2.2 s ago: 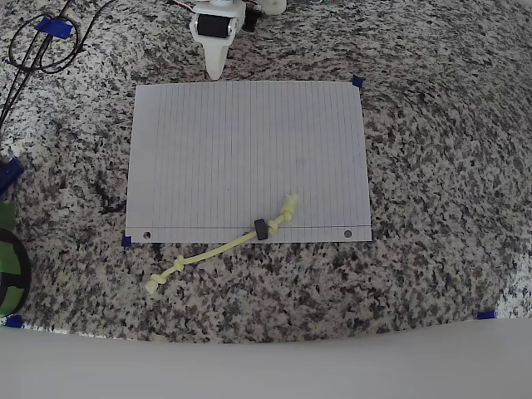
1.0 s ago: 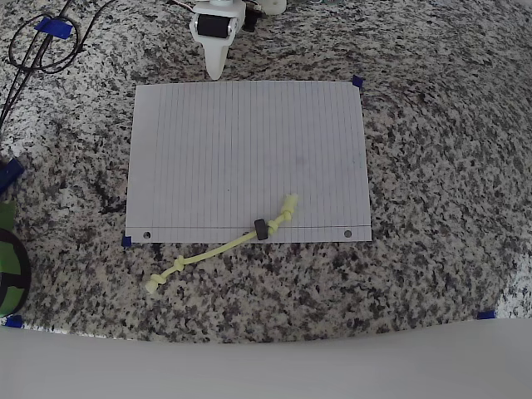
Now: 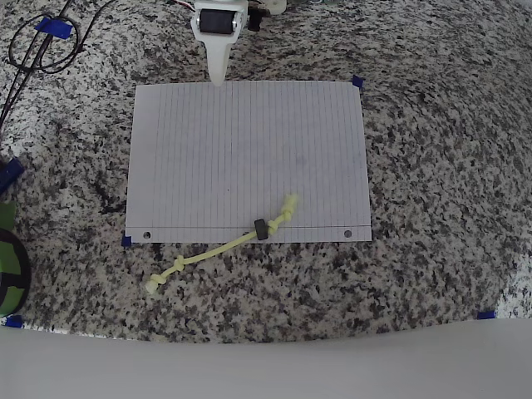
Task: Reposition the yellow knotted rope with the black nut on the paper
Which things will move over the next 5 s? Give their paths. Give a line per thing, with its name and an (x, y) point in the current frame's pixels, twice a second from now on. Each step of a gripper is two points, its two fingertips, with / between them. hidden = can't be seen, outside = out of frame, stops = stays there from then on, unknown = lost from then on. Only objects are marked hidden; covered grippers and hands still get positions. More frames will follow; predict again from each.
yellow knotted rope: (225, 246) (225, 246) (225, 246) (225, 246) (225, 246) (225, 246) (225, 245) (225, 244) (225, 244) (213, 242) (211, 241)
black nut: (261, 229) (261, 229) (261, 229) (261, 229) (261, 229) (261, 229) (261, 229) (261, 229) (261, 229) (251, 229) (248, 230)
white gripper with green fingertips: (218, 84)/(218, 86) (226, 104)/(226, 106) (237, 135)/(238, 137) (251, 173)/(258, 176) (264, 200)/(281, 204) (272, 208)/(296, 214) (274, 211)/(298, 218) (275, 212)/(300, 219) (273, 210)/(297, 218) (269, 210)/(281, 215) (269, 211)/(286, 219)

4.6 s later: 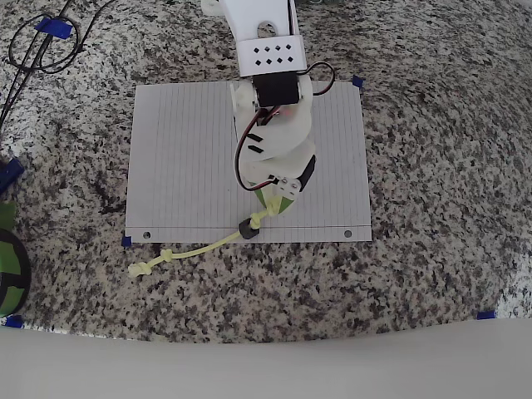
yellow knotted rope: (210, 241) (211, 242) (212, 242) (210, 244) (209, 246) (215, 230) (231, 180) (266, 129) (266, 135) (245, 131) (190, 125)
black nut: (249, 229) (248, 230) (247, 231) (246, 230) (244, 228) (228, 228) (222, 203) (261, 150) (262, 149) (254, 147) (206, 145)
white gripper with green fingertips: (269, 210)/(277, 214) (269, 212)/(288, 220) (267, 215)/(296, 228) (263, 215)/(280, 223) (259, 213)/(271, 219) (255, 191)/(267, 198) (251, 140)/(262, 149) (276, 88)/(288, 96) (277, 85)/(289, 89) (235, 82)/(243, 88) (177, 83)/(179, 90)

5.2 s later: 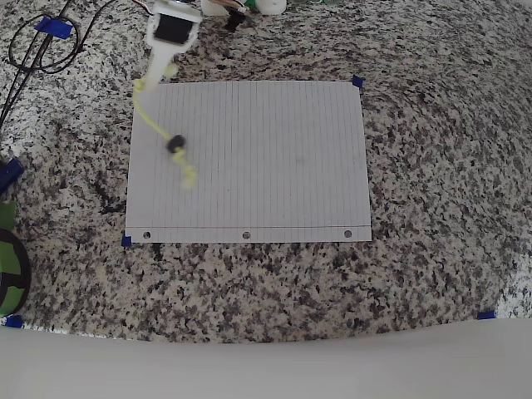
yellow knotted rope: (160, 123) (157, 121) (183, 124) (194, 126) (201, 134) (222, 138) (219, 138) (223, 142) (238, 154) stops
black nut: (175, 144) (151, 141) (158, 140) (167, 139) (176, 142) (199, 150) stops
white gripper with green fingertips: (150, 85)/(148, 91) (172, 81)/(174, 87) (225, 89)/(231, 96) (239, 104)/(240, 111) (243, 115)/(244, 122) (265, 116)/(267, 124) (264, 108)/(268, 120) (280, 103)/(287, 115) (284, 106)/(290, 113) (241, 122)/(242, 130) (214, 136)/(214, 142)

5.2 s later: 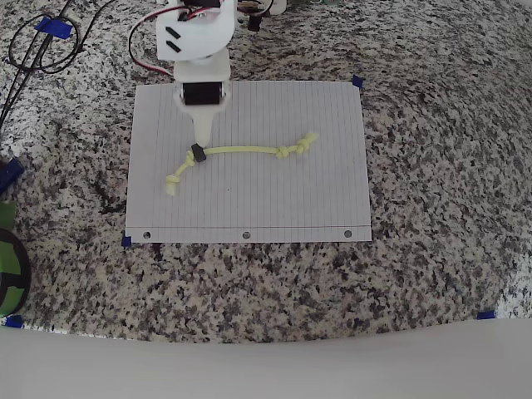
yellow knotted rope: (238, 154) (238, 154) (238, 154) (238, 154) (238, 154) (238, 154) (238, 154) (232, 150) (218, 150) (165, 139) (93, 95)
black nut: (199, 152) (199, 152) (199, 152) (199, 152) (199, 152) (199, 152) (199, 152) (196, 150) (191, 150) (182, 150) (114, 120)
white gripper with green fingertips: (204, 141)/(203, 147) (180, 152)/(187, 160) (156, 162)/(171, 173) (147, 172)/(167, 184) (161, 179)/(182, 190) (165, 175)/(184, 184) (163, 177)/(182, 187) (163, 178)/(176, 185) (148, 177)/(157, 186) (104, 142)/(103, 150) (49, 76)/(45, 81)

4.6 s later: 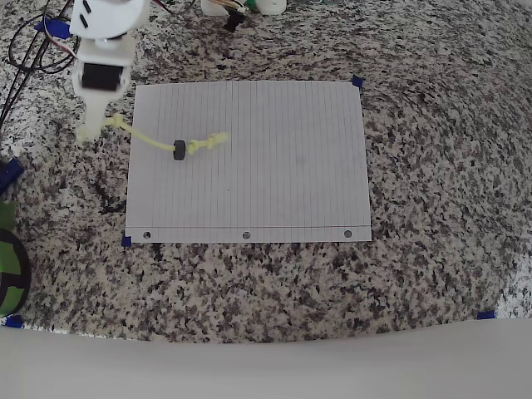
yellow knotted rope: (152, 136) (78, 85) (102, 80) (172, 102) (195, 112) (209, 115) (224, 119) (233, 122) stops
black nut: (180, 150) (98, 112) (126, 109) (175, 124) (184, 124) (189, 124) stops
white gripper with green fingertips: (94, 133)/(91, 140) (38, 62)/(34, 67) (70, 60)/(68, 64) (163, 86)/(170, 93) (223, 100)/(241, 99) (254, 107)/(274, 102) (266, 109)/(300, 103) (262, 108)/(301, 103) (234, 105)/(265, 104) (207, 87)/(216, 89) (206, 81)/(209, 83)

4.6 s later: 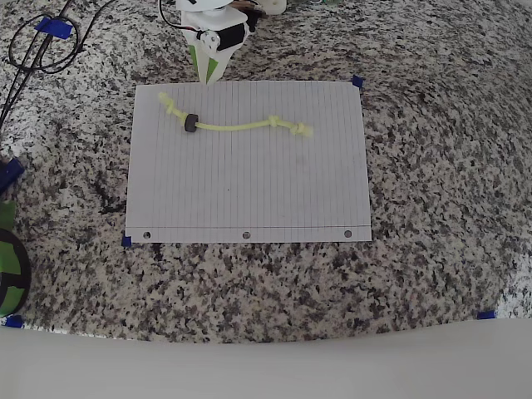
white gripper with green fingertips: (201, 82)/(206, 85) (207, 81)/(210, 83) (213, 79)/(214, 81) (220, 80)/(220, 82) (228, 86)/(228, 88) (233, 90)/(233, 91) stops

